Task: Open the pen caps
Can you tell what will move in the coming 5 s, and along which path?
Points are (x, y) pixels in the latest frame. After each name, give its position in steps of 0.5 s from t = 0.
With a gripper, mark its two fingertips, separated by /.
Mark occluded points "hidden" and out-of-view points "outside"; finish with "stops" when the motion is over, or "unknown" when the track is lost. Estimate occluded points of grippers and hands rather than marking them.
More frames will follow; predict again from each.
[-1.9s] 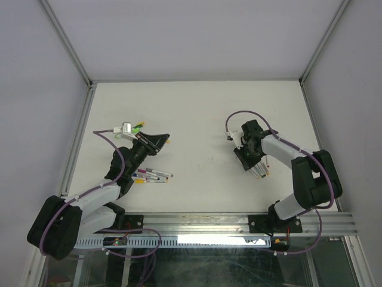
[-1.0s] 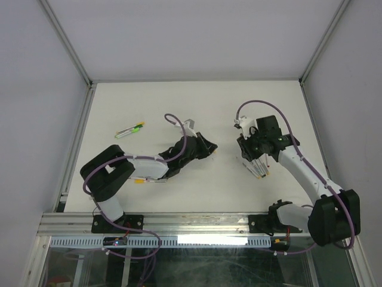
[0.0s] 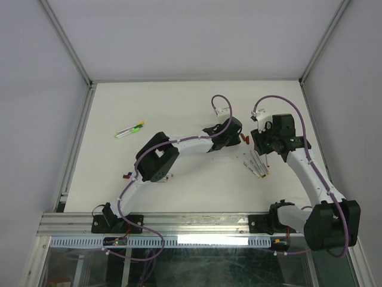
robot's left gripper: (236, 140)/(239, 140) (234, 140)/(239, 139) (210, 130)/(222, 131) (172, 146)/(189, 148) (147, 144)/(164, 140) (131, 125)/(144, 118) (116, 127)/(136, 124) (111, 131)/(132, 127) (109, 131)/(130, 126) stops
robot's right gripper: (255, 148)/(262, 144) (255, 148)/(262, 144) (248, 151)/(255, 146) (237, 153)/(242, 147) (208, 165)/(209, 157) (186, 172)/(186, 164) (175, 172)/(176, 165) (171, 174)/(173, 167) (168, 173)/(170, 166) (167, 173)/(170, 166) (164, 173)/(166, 168)

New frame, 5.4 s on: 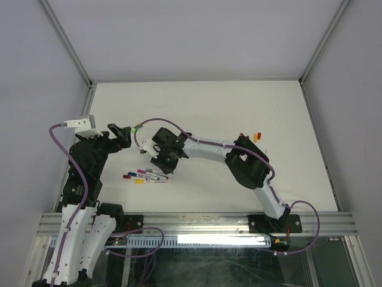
white pen body with grey end: (160, 172) (175, 162) (187, 158) (198, 154) (203, 153) (205, 154) (205, 153) stops
grey pen cap: (149, 170) (163, 158) (175, 154) (186, 151) (192, 148) (195, 148) (194, 146) (192, 146) stops
robot's left gripper: (108, 131)/(129, 127) (108, 131)/(129, 127) (109, 131)/(130, 127) (133, 138)/(148, 135) (156, 148)/(164, 143) (170, 150)/(177, 144) (177, 147)/(183, 139) (186, 145)/(191, 137) (188, 142)/(194, 134) (165, 135)/(177, 128) (156, 147)/(168, 140)
robot's right gripper: (165, 173)/(167, 170) (176, 164)/(176, 163) (204, 155)/(204, 154) (201, 155)/(202, 152) (204, 152)/(204, 152) (207, 154)/(207, 154) (206, 152)/(206, 152) (205, 151)/(205, 151) (203, 151)/(204, 149) (199, 156)/(203, 150) (202, 153)/(203, 152)

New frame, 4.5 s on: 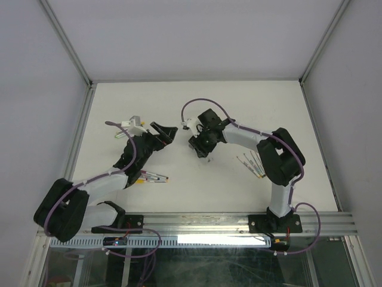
white pen body with grey end: (201, 153) (202, 153) (206, 151) (203, 153) (202, 154) (200, 156) (206, 152) (215, 158) (225, 165) (233, 169) (241, 169)
grey pen cap: (191, 146) (191, 146) (196, 145) (193, 146) (192, 148) (192, 147) (193, 141) (178, 136) (162, 132) (154, 131) (158, 138)
robot's left gripper: (164, 134)/(176, 128) (156, 148)/(169, 141) (178, 153)/(186, 144) (190, 147)/(194, 139) (194, 146)/(194, 145) (193, 144)/(194, 144) (196, 136)/(197, 136) (162, 107)/(163, 106) (151, 106)/(151, 105) (154, 129)/(155, 129) (159, 135)/(160, 135)
robot's right gripper: (199, 156)/(203, 150) (202, 152)/(203, 152) (207, 151)/(207, 151) (203, 153)/(203, 153) (202, 153)/(202, 153) (200, 155)/(203, 151) (199, 150)/(199, 150) (198, 154)/(198, 153) (209, 159)/(209, 159) (233, 168)/(234, 168) (239, 169)/(239, 169)

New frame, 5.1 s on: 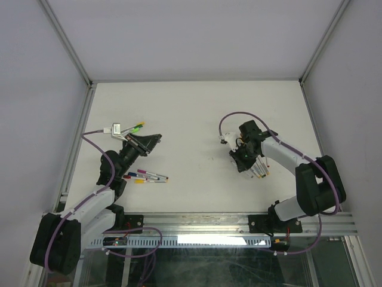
grey pen cap: (159, 139) (160, 141) (160, 141) (170, 143) (185, 147) (207, 149) (222, 142) (231, 141) (238, 142) stops
robot's left gripper: (159, 135)/(160, 134) (161, 135)/(161, 135) (161, 135)/(162, 135) (169, 139)/(170, 139) (186, 142)/(187, 142) (209, 145)/(210, 145) (225, 138)/(226, 138) (232, 140)/(233, 140) (233, 142)/(236, 141) (227, 141)/(231, 140) (196, 136)/(209, 137)
robot's right gripper: (240, 170)/(240, 169) (241, 172)/(243, 170) (241, 172)/(244, 169) (240, 172)/(244, 168) (239, 169)/(243, 164) (243, 164)/(248, 160) (248, 161)/(254, 157) (251, 160)/(257, 155) (251, 159)/(257, 155) (250, 158)/(257, 154) (243, 155)/(248, 150)

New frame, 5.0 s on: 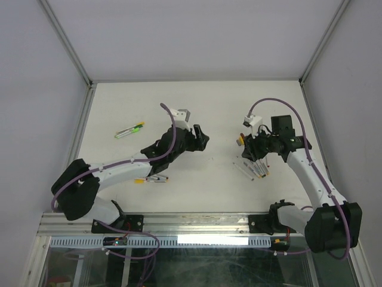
white pen with magenta cap: (153, 174) (153, 174) (153, 174) (153, 174) (153, 174) (153, 174) (153, 174) (153, 174) (154, 172) (173, 166) (199, 160)
robot's left gripper: (195, 136)/(208, 138) (151, 135)/(170, 132) (154, 143)/(171, 139) (156, 155)/(169, 146) (150, 173)/(163, 160) (129, 151)/(146, 139) (108, 148)/(125, 135) (103, 151)/(120, 138) (103, 152)/(120, 140) (110, 154)/(127, 143) (135, 151)/(149, 144)
robot's right gripper: (243, 155)/(248, 150) (226, 151)/(228, 143) (223, 161)/(224, 153) (221, 162)/(222, 154) (216, 165)/(216, 157) (182, 170)/(183, 163) (162, 171)/(165, 165) (158, 175)/(160, 170) (159, 174)/(161, 171) (175, 166)/(176, 165) (205, 163)/(206, 162)

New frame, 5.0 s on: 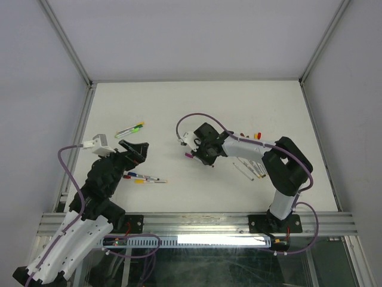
robot's left gripper: (132, 151)/(147, 143) (149, 150)/(162, 144) (152, 150)/(164, 144) (152, 150)/(164, 144) (152, 150)/(165, 144) (153, 152)/(165, 146) (153, 152)/(165, 146) (154, 153)/(166, 147) (156, 154)/(167, 148) (158, 154)/(168, 148) (164, 154)/(173, 147)

